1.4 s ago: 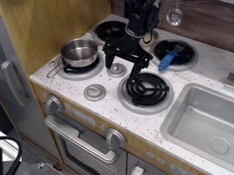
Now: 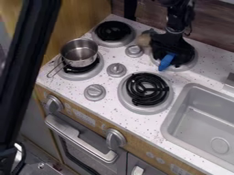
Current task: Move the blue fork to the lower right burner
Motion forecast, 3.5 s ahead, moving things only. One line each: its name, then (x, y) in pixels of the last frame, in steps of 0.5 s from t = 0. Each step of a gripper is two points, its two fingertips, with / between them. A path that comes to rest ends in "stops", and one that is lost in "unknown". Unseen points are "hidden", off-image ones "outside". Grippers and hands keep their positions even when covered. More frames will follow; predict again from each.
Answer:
blue-handled fork: (171, 56) (171, 56) (170, 57) (165, 59) (153, 63) (148, 84) (148, 89) (148, 90)
black gripper: (156, 60)/(177, 67) (156, 62)/(173, 68) (156, 64)/(169, 69) (153, 67)/(164, 72) (139, 73)/(151, 78) (135, 93)/(147, 98) (131, 83)/(151, 91) (121, 73)/(148, 82)

